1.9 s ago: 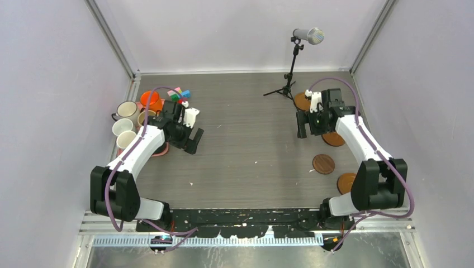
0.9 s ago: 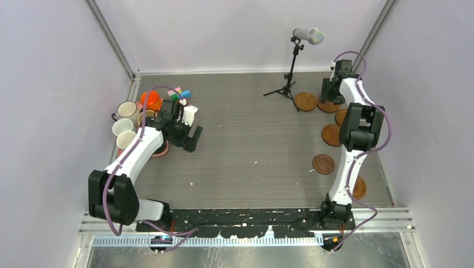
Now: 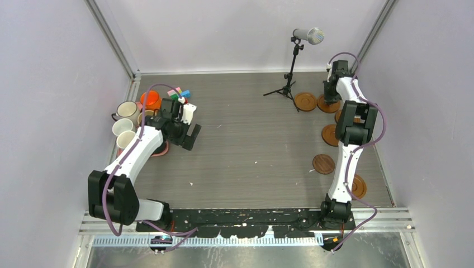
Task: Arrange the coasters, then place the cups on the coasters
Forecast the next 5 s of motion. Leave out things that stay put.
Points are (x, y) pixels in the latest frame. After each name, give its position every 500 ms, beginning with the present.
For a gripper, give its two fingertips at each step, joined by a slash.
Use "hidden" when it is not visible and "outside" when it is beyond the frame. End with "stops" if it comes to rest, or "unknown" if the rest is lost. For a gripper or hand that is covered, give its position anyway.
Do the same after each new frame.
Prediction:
brown wooden coaster: (328, 104) (320, 116) (309, 125) (282, 122) (255, 119) (247, 118) stops
brown wooden coaster: (305, 101) (305, 101) (305, 101) (305, 101) (305, 101) (305, 101) (305, 101) (305, 102) (310, 111) (314, 121) (299, 125)
robot's left gripper: (172, 138)/(192, 146) (172, 137)/(192, 145) (172, 138)/(192, 147) (171, 139)/(190, 146) (171, 140)/(190, 147) (173, 142)/(192, 149) (174, 142)/(193, 149) (174, 143)/(192, 149) (173, 143)/(192, 150) (185, 128)/(203, 137) (219, 112)/(234, 119)
robot's right gripper: (329, 104)/(329, 104) (325, 118)/(325, 118) (305, 128)/(305, 128) (265, 123)/(266, 123) (245, 118)/(247, 117) (267, 108)/(273, 105) (308, 106)/(312, 106) (305, 100)/(308, 100) (308, 105)/(310, 105) (313, 123)/(315, 122) (291, 130)/(293, 130)

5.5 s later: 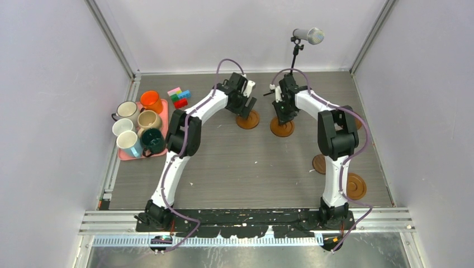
brown wooden coaster: (247, 118) (239, 123) (236, 124) stops
brown wooden coaster: (281, 127) (272, 121) (267, 121) stops
brown wooden coaster: (350, 120) (350, 120) (350, 120) (350, 120) (350, 120) (350, 120) (350, 120) (347, 121) (332, 122) (315, 122) (299, 122)
robot's left gripper: (234, 111)/(247, 117) (227, 117)/(237, 123) (222, 117)/(232, 123) (218, 111)/(234, 120) (212, 123)/(227, 134) (212, 125)/(227, 136) (212, 125)/(227, 136) (210, 124)/(226, 135) (209, 126)/(225, 137) stops
robot's right gripper: (279, 125)/(281, 124) (269, 120)/(271, 119) (264, 120)/(266, 119) (268, 103)/(274, 101) (332, 117)/(342, 118) (343, 116)/(354, 117) (352, 120)/(362, 122) (344, 121)/(351, 122) (327, 122)/(333, 122) (303, 124)/(309, 123) (290, 121)/(296, 120)

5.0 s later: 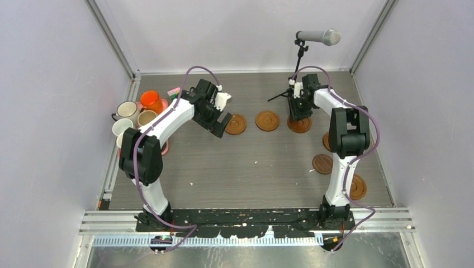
brown wooden coaster: (335, 141) (335, 141) (335, 141) (335, 141) (316, 147) (291, 154) (252, 156) (239, 156) stops
robot's left gripper: (206, 126)/(222, 136) (206, 126)/(222, 137) (205, 127)/(220, 138) (203, 129)/(219, 140) (194, 127)/(211, 135) (186, 123)/(204, 129) (175, 117)/(194, 119) (171, 116)/(190, 118) (172, 117)/(191, 119) (178, 123)/(196, 128) (175, 125)/(194, 130)
robot's right gripper: (290, 121)/(296, 120) (295, 122)/(303, 120) (329, 131)/(340, 130) (336, 142)/(345, 141) (321, 146)/(324, 144) (289, 154)/(292, 152) (248, 156)/(250, 153) (236, 156)/(238, 153) (234, 146)/(240, 138) (308, 151)/(321, 145) (322, 169)/(332, 165)

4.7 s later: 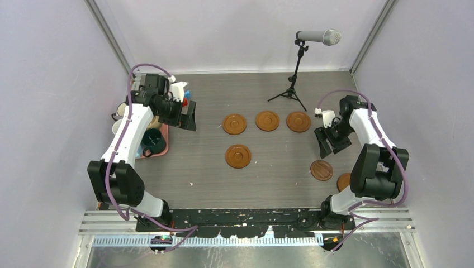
small dark wooden coaster: (321, 170) (321, 170) (321, 170) (321, 170) (320, 170) (312, 166) (304, 163) (293, 158) (279, 158) stops
robot's right gripper: (321, 157)/(333, 153) (321, 169)/(330, 165) (304, 164)/(311, 159) (297, 161)/(303, 156) (320, 170)/(327, 165) (316, 171)/(320, 168) (304, 166)/(308, 163) (285, 159)/(289, 156) (269, 156)/(272, 153) (267, 155)/(271, 151) (311, 141)/(323, 135)

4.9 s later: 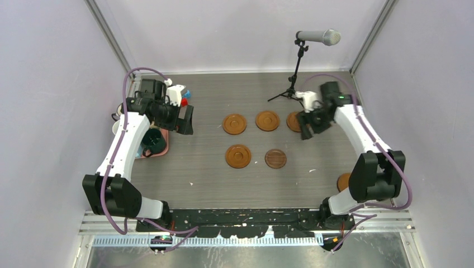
brown wooden coaster: (351, 186) (351, 186) (351, 186) (338, 178) (325, 170) (315, 162) (307, 153) stops
robot's left gripper: (173, 126)/(192, 132) (176, 127)/(195, 132) (176, 127)/(195, 132) (176, 127)/(195, 132) (175, 127)/(194, 132) (175, 128)/(194, 133) (171, 128)/(191, 134) (165, 123)/(184, 128) (164, 123)/(180, 127) (167, 120)/(177, 122) (166, 121)/(175, 123)
robot's right gripper: (302, 139)/(313, 132) (348, 170)/(361, 167) (352, 185)/(365, 180) (349, 179)/(358, 175) (327, 167)/(335, 163) (316, 157)/(323, 153) (309, 150)/(318, 147) (303, 132)/(316, 128) (300, 139)/(311, 136) (298, 135)/(310, 132) (297, 133)/(308, 131)

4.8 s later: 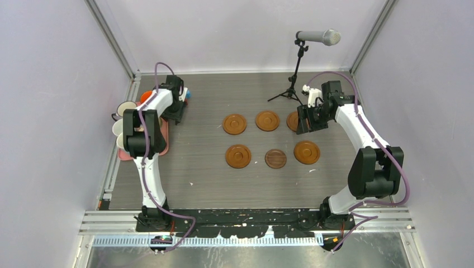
pink tray: (144, 130) (145, 130) (152, 132) (159, 134) (166, 136) (174, 137) stops
orange cup: (151, 101) (151, 101) hidden hidden hidden hidden hidden (187, 109) stops
cream mug with black handle: (127, 112) (129, 112) (138, 113) (147, 114) (154, 115) hidden (161, 116) stops
white mug: (124, 128) (124, 128) hidden hidden hidden hidden hidden (156, 135) stops
tan mug: hidden hidden hidden hidden (169, 133) (179, 129) stops
light blue mug: (130, 144) (130, 144) hidden hidden hidden (160, 152) stops
dark green mug: (153, 141) (153, 142) (157, 147) (161, 152) (168, 155) (183, 152) stops
robot's left gripper: (167, 120)/(176, 123) (164, 123)/(172, 125) (168, 127)/(169, 128) (174, 137)/(175, 137) (190, 145)/(191, 145) (201, 137)/(202, 137) (194, 128)/(214, 128) (148, 114)/(168, 117) (139, 112)/(151, 121) (146, 114)/(151, 122) (151, 120)/(154, 125)
robot's right gripper: (297, 133)/(308, 130) (297, 132)/(308, 130) (297, 132)/(308, 130) (297, 133)/(308, 131) (297, 133)/(308, 131) (297, 135)/(308, 133) (296, 134)/(308, 132) (290, 131)/(301, 128) (280, 114)/(290, 110) (275, 113)/(284, 109) (277, 127)/(287, 123)

